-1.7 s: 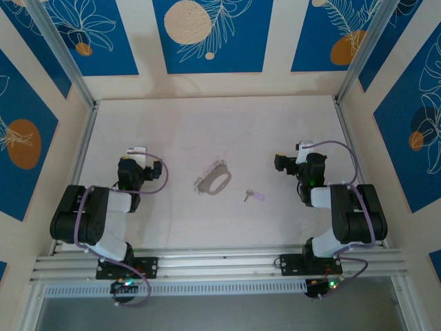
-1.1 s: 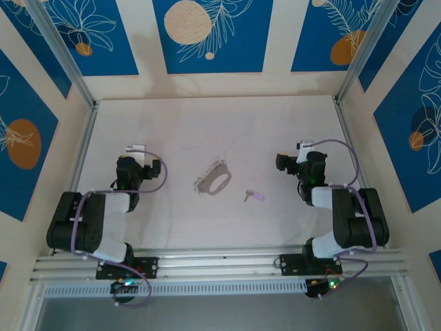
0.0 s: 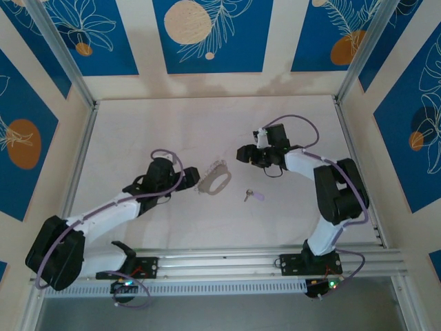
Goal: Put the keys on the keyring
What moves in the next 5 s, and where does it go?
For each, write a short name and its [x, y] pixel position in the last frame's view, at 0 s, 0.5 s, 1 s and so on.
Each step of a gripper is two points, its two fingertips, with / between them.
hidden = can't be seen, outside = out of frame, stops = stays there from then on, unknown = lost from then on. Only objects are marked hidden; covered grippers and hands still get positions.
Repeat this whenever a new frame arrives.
metal plate with keyrings: [213, 178] [213, 178] [213, 178] [210, 182] [208, 184] stops
robot's left gripper: [178, 179]/[196, 173] [189, 184]/[206, 177] [193, 185]/[209, 177] [194, 184]/[210, 176] [196, 167]/[213, 160] [194, 169]/[211, 163] [199, 191]/[216, 185] [201, 193]/[218, 186] [197, 188]/[214, 181] [195, 174]/[211, 168] [197, 161]/[213, 156]
robot's right gripper: [236, 156]/[246, 159] [226, 162]/[233, 164] [225, 169]/[232, 171] [221, 173]/[228, 175] [214, 184]/[221, 185] [228, 156]/[236, 159] [219, 164]/[226, 166] [215, 161]/[222, 163] [214, 165]/[220, 166] [219, 172]/[224, 173] [226, 169]/[232, 169]

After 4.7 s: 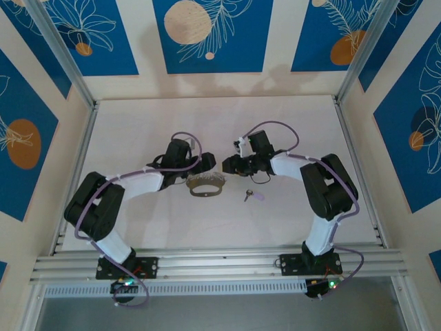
metal plate with keyrings: [205, 184] [205, 184] [205, 184] [205, 184] [205, 184] [205, 184] [205, 184] [206, 183] [213, 165] [224, 150] [225, 142]
robot's left gripper: [196, 166]/[213, 161] [197, 158]/[213, 153] [197, 157]/[213, 152] [197, 158]/[213, 153] [196, 159]/[213, 154] [197, 159]/[213, 153] [197, 158]/[213, 153] [197, 158]/[213, 153] [186, 145]/[205, 139] [191, 131]/[204, 130] [200, 123]/[206, 124]
robot's right gripper: [221, 169]/[228, 170] [227, 171]/[233, 171] [220, 173]/[226, 173] [220, 174]/[225, 174] [222, 177]/[226, 177] [223, 179]/[228, 179] [225, 180]/[227, 180] [227, 178]/[227, 178] [224, 151]/[225, 151] [221, 127]/[222, 127] [220, 124]/[220, 123]

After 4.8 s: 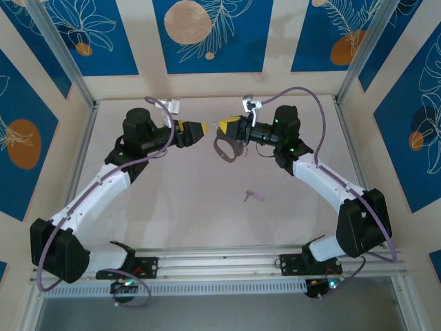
metal plate with keyrings: [229, 143] [218, 140] [209, 139] [210, 139] [215, 144] [222, 147] [223, 140] [222, 138] [222, 142] [223, 145] [225, 147]
robot's left gripper: [196, 124]/[206, 126] [206, 121]/[209, 122] [210, 122]/[213, 124] [215, 124]/[217, 126] [217, 124]/[218, 125] [219, 125]/[219, 125] [219, 124]/[219, 124] [220, 123]/[220, 123] [222, 125]/[222, 125] [225, 129]/[225, 129] [225, 130]/[225, 130]
robot's right gripper: [220, 123]/[220, 123] [219, 124]/[219, 124] [219, 123]/[220, 123] [220, 122]/[220, 122] [220, 122]/[220, 122] [221, 122]/[221, 121] [241, 116]/[245, 111] [235, 126]/[237, 119] [230, 127]/[233, 118] [230, 128]/[231, 119] [227, 129]/[227, 123]

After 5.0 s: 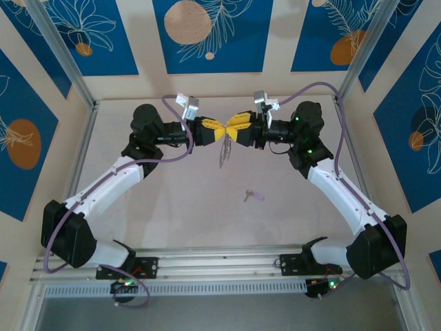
metal plate with keyrings: [225, 147] [227, 142] [229, 137] [225, 136] [220, 136] [216, 139] [220, 140] [228, 141] [227, 146] [228, 148] [227, 149]
robot's left gripper: [225, 130]/[225, 130] [225, 126]/[226, 130] [207, 113]/[212, 123] [211, 109]/[216, 120] [212, 109]/[216, 118] [216, 112]/[218, 117] [220, 115]/[220, 115] [226, 120]/[226, 120] [226, 129]/[226, 129] stops
robot's right gripper: [227, 129]/[227, 123] [227, 126]/[227, 125] [232, 112]/[232, 112] [225, 113]/[225, 112] [220, 116]/[220, 116] [220, 117]/[220, 116] [223, 117]/[224, 111] [242, 125]/[243, 115] [236, 132]/[237, 124] [230, 132]/[231, 126] [228, 131]/[228, 131]

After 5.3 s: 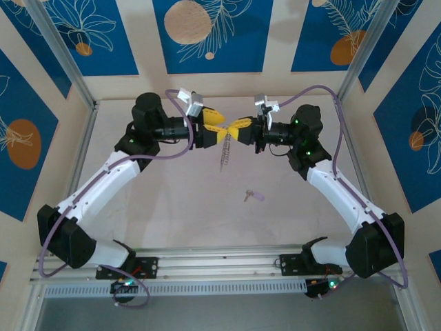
metal plate with keyrings: [225, 150] [232, 142] [232, 138] [229, 137] [228, 137] [227, 137] [227, 140] [228, 143] stops
robot's left gripper: [225, 120]/[227, 132] [212, 116]/[215, 126] [218, 111]/[218, 116] [223, 111]/[221, 117] [225, 112]/[224, 117] [227, 114]/[226, 118] [228, 117]/[228, 117] [231, 122]/[231, 122] [230, 129]/[230, 129] stops
robot's right gripper: [229, 128]/[229, 128] [235, 123]/[235, 122] [236, 116]/[236, 116] [232, 116]/[232, 116] [230, 117]/[231, 117] [229, 117]/[229, 117] [230, 118]/[230, 117] [242, 122]/[244, 115] [239, 132]/[240, 125] [233, 132]/[233, 127] [232, 130]/[233, 124]

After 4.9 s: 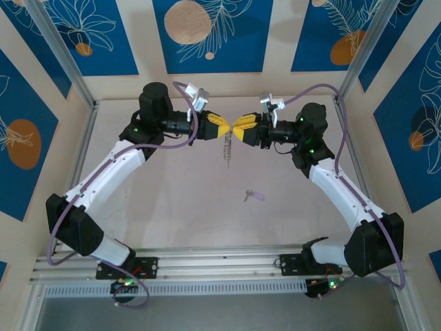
metal plate with keyrings: [228, 146] [228, 147] [229, 148] [232, 149] [232, 152] [231, 152] [231, 152] [230, 149] [231, 146] [233, 142] [235, 139]
robot's left gripper: [230, 129]/[230, 129] [230, 128]/[230, 128] [232, 129]/[232, 129] [233, 130]/[233, 130] [233, 131]/[233, 131] [233, 131]/[233, 131] [233, 130]/[233, 130] [233, 126]/[232, 131] [219, 109]/[224, 121] [224, 106]/[227, 115] [226, 106]/[229, 114]
robot's right gripper: [232, 130]/[233, 125] [233, 129]/[234, 121] [238, 124]/[239, 115] [236, 127]/[236, 118] [235, 128]/[236, 120] [240, 130]/[241, 120] [234, 132]/[234, 126] [233, 128]/[233, 128] [237, 118]/[237, 118] [237, 113]/[237, 113] [236, 113]/[236, 113]

